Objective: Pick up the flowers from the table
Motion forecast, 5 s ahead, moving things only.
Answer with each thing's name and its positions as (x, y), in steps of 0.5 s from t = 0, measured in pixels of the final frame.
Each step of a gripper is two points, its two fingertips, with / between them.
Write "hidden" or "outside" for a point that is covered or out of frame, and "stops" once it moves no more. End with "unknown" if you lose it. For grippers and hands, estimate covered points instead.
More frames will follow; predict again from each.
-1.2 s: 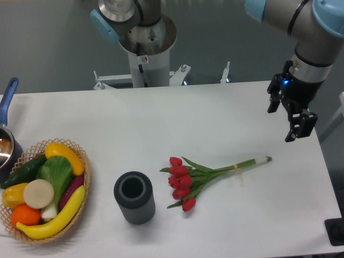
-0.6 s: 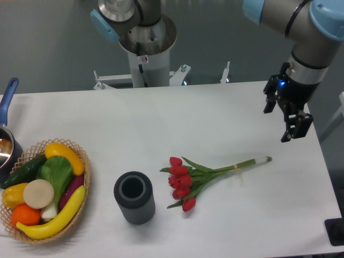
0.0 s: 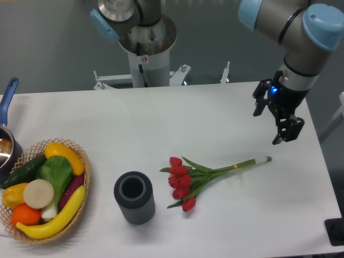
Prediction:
bouquet of red tulips: (198, 178) (198, 178) (198, 178) (198, 178) (198, 178) (198, 178) (199, 181) (209, 183) (218, 187) (213, 178) (206, 167)
gripper: (276, 142)/(258, 116) (264, 150)/(246, 126) (243, 166)/(226, 142) (232, 179)/(215, 156) (228, 181)/(212, 159) (226, 180)/(215, 165) (221, 173)/(217, 168) (231, 170)/(229, 166) (246, 171)/(242, 168) (227, 178)/(222, 174) (221, 168)/(216, 164)

